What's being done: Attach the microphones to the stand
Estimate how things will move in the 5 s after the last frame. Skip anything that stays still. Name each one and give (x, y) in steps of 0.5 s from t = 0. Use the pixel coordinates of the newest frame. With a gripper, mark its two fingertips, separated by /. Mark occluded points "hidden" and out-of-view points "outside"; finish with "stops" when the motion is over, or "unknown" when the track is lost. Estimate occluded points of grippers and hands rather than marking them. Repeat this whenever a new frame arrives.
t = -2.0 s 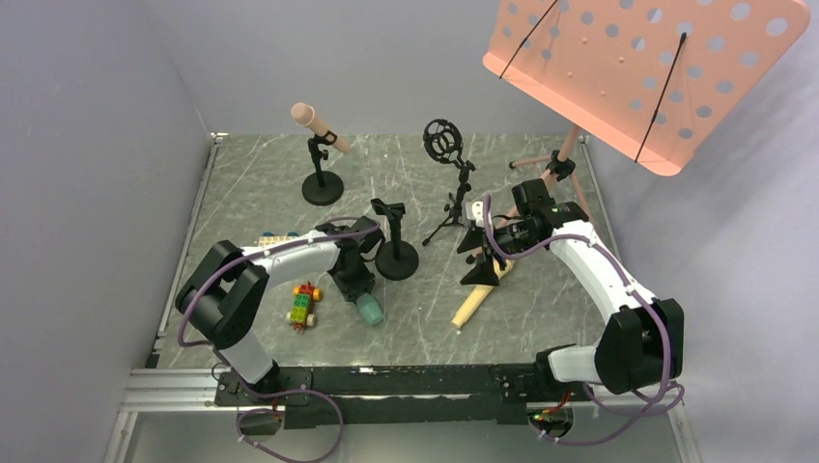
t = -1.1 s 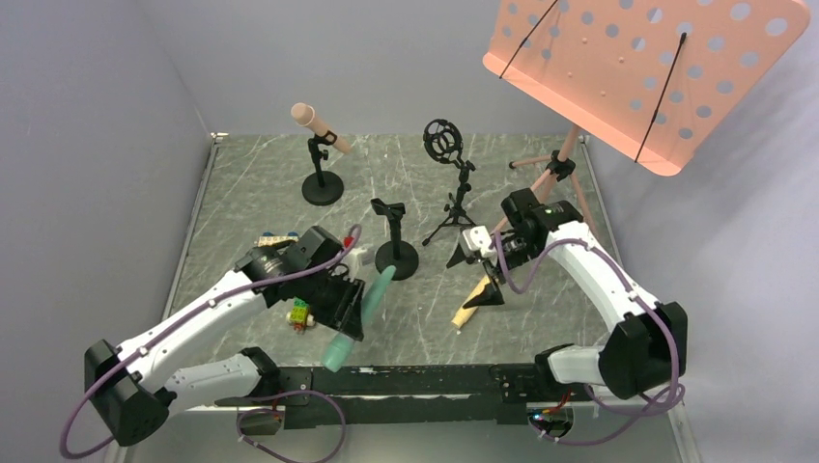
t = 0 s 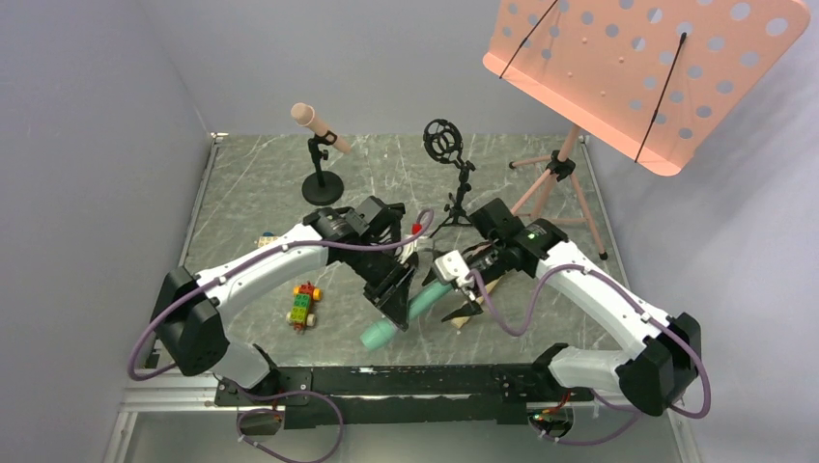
green microphone: (403, 316) (406, 316) (406, 300) (388, 225) (365, 215) (362, 217) (345, 223) (316, 234) (302, 258) (295, 263) (298, 253)
robot's left gripper: (402, 323)/(407, 328) (402, 325)/(406, 329) (371, 248)/(386, 266) (326, 221)/(342, 232) (346, 206)/(356, 212) (345, 204)/(353, 207) (347, 203)/(352, 204) (304, 213)/(320, 221) (297, 241)/(315, 253) (286, 243)/(305, 254) (286, 240)/(305, 252)
robot's right gripper: (441, 320)/(423, 286) (438, 309)/(430, 296) (441, 299)/(435, 285) (425, 233)/(425, 221) (400, 230)/(400, 220) (399, 234)/(399, 224) (399, 238)/(397, 223) (419, 235)/(425, 201) (398, 238)/(407, 206) (380, 227)/(392, 196) (383, 217)/(387, 205)

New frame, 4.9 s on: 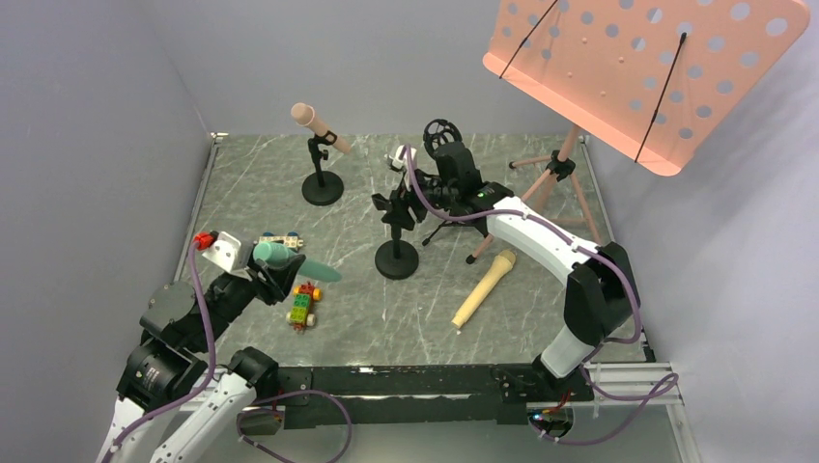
green microphone: (293, 261) (314, 227) (333, 195) (348, 178) (354, 181) (359, 186) (361, 202) (358, 207) (345, 206) (342, 204) (341, 197)
robot's left gripper: (284, 242)/(303, 253) (308, 217)/(326, 229) (328, 171)/(346, 185) (346, 156)/(361, 171) (354, 161)/(367, 174) (366, 158)/(377, 171) (368, 176)/(378, 188) (364, 179)/(375, 192) (348, 178)/(361, 191) (348, 179)/(361, 192) (344, 169)/(358, 181)
robot's right gripper: (382, 219)/(389, 201) (385, 225)/(388, 211) (385, 228)/(386, 213) (385, 225)/(386, 211) (386, 226)/(386, 212) (386, 227)/(386, 213) (386, 231)/(386, 210) (386, 235)/(389, 208) (380, 232)/(387, 206) stops

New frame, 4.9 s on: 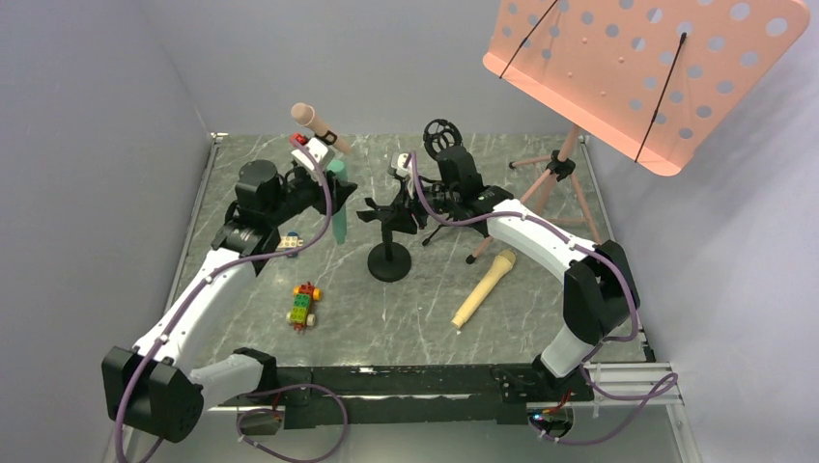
green microphone: (338, 198) (349, 192) (360, 188) (361, 196) stops
robot's left gripper: (342, 172)/(356, 184) (354, 156)/(368, 168) (362, 159)/(374, 170) (364, 169)/(375, 179) (366, 174)/(377, 184) (365, 176)/(376, 187) (331, 165)/(361, 186) (347, 269)/(373, 289) (322, 247)/(356, 262) (263, 234)/(306, 246) (265, 243)/(307, 259)
robot's right gripper: (382, 226)/(385, 214) (382, 226)/(385, 214) (382, 226)/(385, 215) (382, 226)/(385, 215) (382, 228)/(384, 216) (384, 233)/(390, 203) (407, 237)/(406, 202) (423, 243)/(420, 212) (398, 261)/(400, 233) (386, 242)/(389, 224) (379, 229)/(380, 221)

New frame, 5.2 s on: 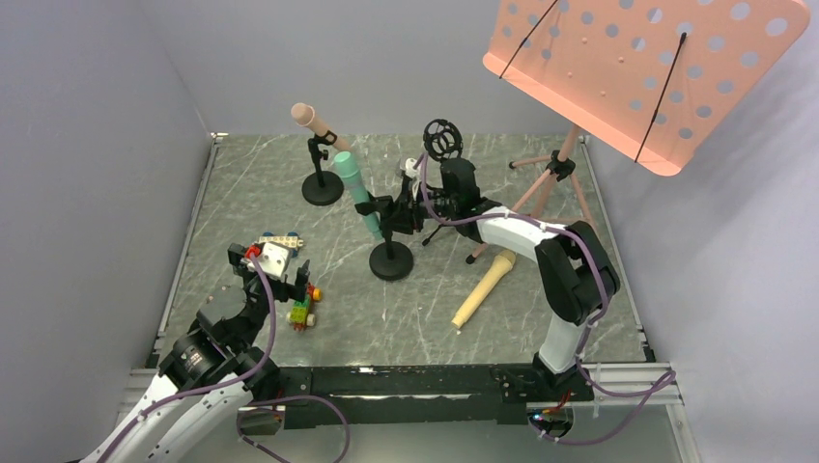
green microphone: (357, 193) (347, 177) (330, 131) (347, 120) (357, 120) (364, 125) (388, 132) (410, 129) stops
black round-base microphone stand: (388, 242) (386, 224) (370, 180) (377, 171) (380, 170) (385, 177) (395, 182) (400, 185) stops
robot's right gripper: (378, 227)/(379, 220) (373, 208)/(374, 201) (357, 164)/(360, 158) (366, 151)/(370, 145) (368, 161)/(375, 151) (357, 181)/(374, 157) (366, 187)/(386, 165) (375, 175)/(403, 162) (380, 185)/(410, 173) (387, 227)/(406, 197) (444, 232)/(457, 199)

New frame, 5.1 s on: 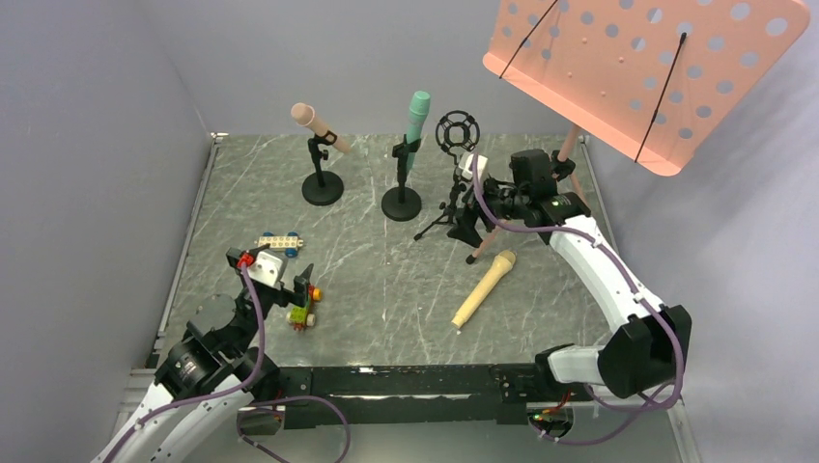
black tripod stand with ring mount: (454, 173) (454, 173) (454, 173) (454, 173) (454, 173) (454, 173) (449, 176) (425, 191) (391, 215) (368, 237) (359, 245)
robot's left gripper: (270, 244)/(311, 263) (272, 244)/(313, 262) (352, 241)/(380, 261) (417, 204)/(439, 219) (437, 183)/(454, 196) (455, 174)/(466, 183) (464, 179)/(467, 182) (439, 192)/(443, 197) (396, 240)/(401, 246) (375, 239)/(381, 244) (340, 230)/(372, 247)
robot's right gripper: (447, 233)/(461, 201) (450, 204)/(474, 183) (459, 214)/(477, 187) (479, 259)/(492, 224) (480, 261)/(494, 228) (480, 261)/(494, 228) (480, 261)/(494, 228) (480, 262)/(493, 229) (477, 265)/(488, 233) (475, 268)/(486, 237) (475, 272)/(485, 242)

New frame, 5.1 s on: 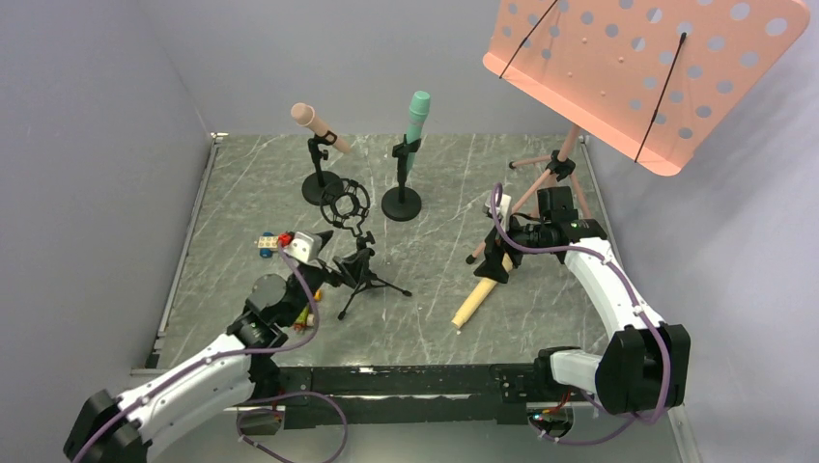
yellow microphone: (485, 288) (485, 288) (485, 288) (486, 289) (488, 289) (476, 293) (445, 312) (424, 319) (419, 305) (422, 299) (425, 293)
robot's left gripper: (332, 231)/(366, 247) (337, 263)/(364, 278) (422, 291)/(446, 318) (467, 294)/(485, 314) (465, 300)/(477, 314) (454, 306)/(461, 315) (419, 320)/(423, 331) (394, 319)/(395, 332) (387, 306)/(389, 319) (394, 304)/(396, 316) (394, 301)/(397, 313)
robot's right gripper: (475, 272)/(485, 241) (478, 268)/(491, 239) (490, 256)/(509, 232) (505, 246)/(529, 227) (505, 246)/(529, 227) (505, 247)/(528, 227) (499, 258)/(516, 230) (474, 304)/(466, 265) (468, 314)/(453, 275) (459, 310)/(446, 273) (456, 312)/(444, 281)

